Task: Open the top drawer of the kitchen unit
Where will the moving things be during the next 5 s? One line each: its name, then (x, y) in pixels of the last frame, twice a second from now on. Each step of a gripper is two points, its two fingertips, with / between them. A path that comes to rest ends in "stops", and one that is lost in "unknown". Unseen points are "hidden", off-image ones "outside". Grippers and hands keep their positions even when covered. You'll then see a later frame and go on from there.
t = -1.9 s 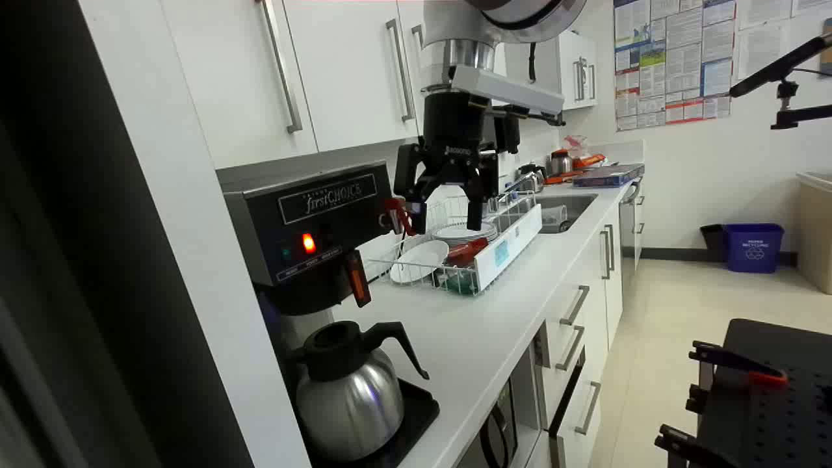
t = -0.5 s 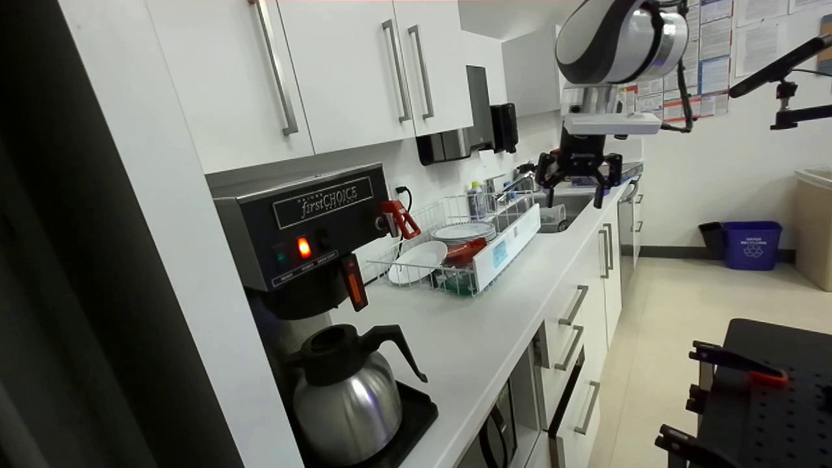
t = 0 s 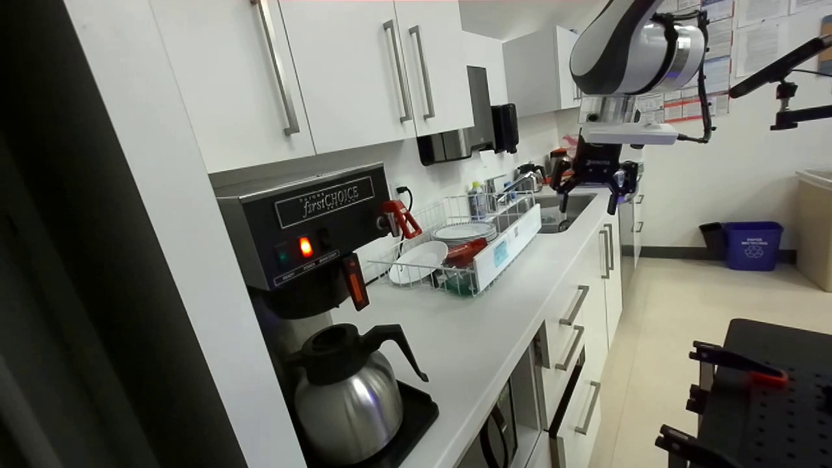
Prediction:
gripper: (607, 213)/(564, 211) (611, 219)/(568, 212) (645, 235)/(606, 222) (657, 251)/(619, 238) (650, 259)/(615, 243) (655, 298)/(628, 273) (657, 307)/(632, 281) (640, 305)/(621, 278) (634, 307)/(619, 279) (625, 307)/(612, 281) (605, 314)/(596, 289)

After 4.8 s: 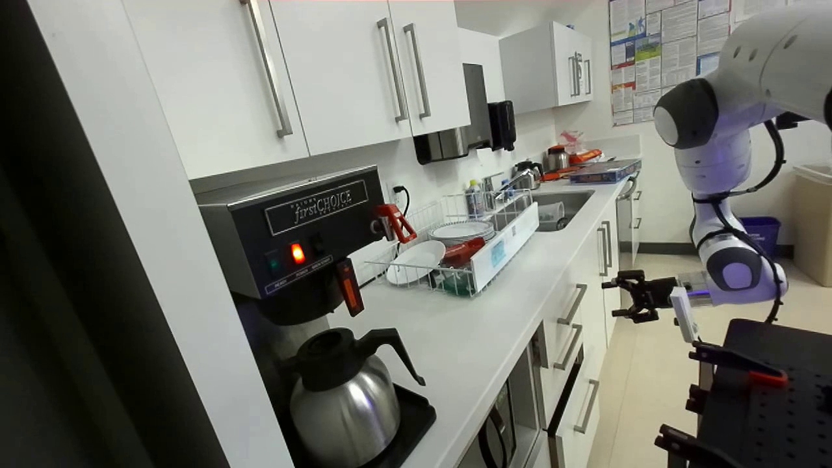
white-fronted wooden drawer: (517, 308) (517, 308) (517, 308) (517, 308) (517, 308) (517, 308) (532, 310) (554, 314) (581, 318) (600, 320) (611, 322)
small red round lid: hidden hidden hidden hidden hidden hidden hidden (561, 307) (590, 311) (608, 313) (620, 315)
gripper: (613, 313)/(603, 289) (598, 312)/(591, 288) (590, 316)/(583, 292) (582, 315)/(577, 291) (573, 314)/(569, 298) (574, 314)/(573, 310) (582, 315)/(581, 311) (619, 321)/(618, 316) (654, 326)/(654, 322) (679, 329)/(678, 325) (696, 332)/(695, 327)

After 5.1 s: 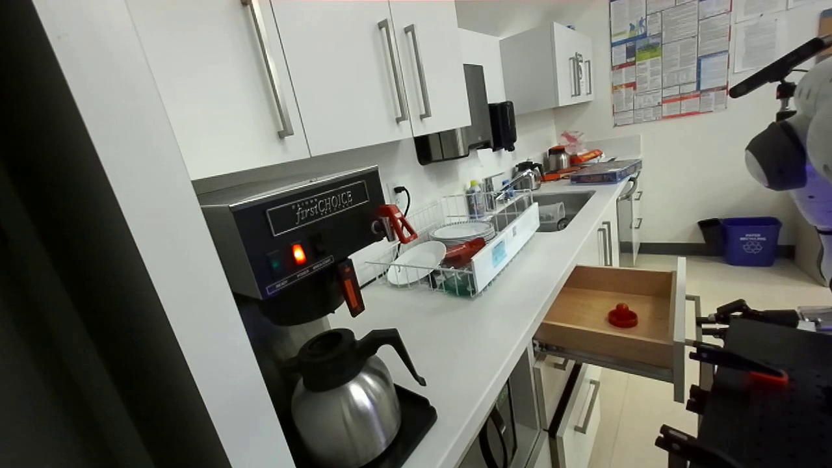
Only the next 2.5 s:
gripper: (699, 331)/(696, 322) (724, 306)/(715, 285) (729, 272)/(716, 256) (695, 277)/(678, 274) (662, 261)/(650, 269) (634, 222)/(626, 233)

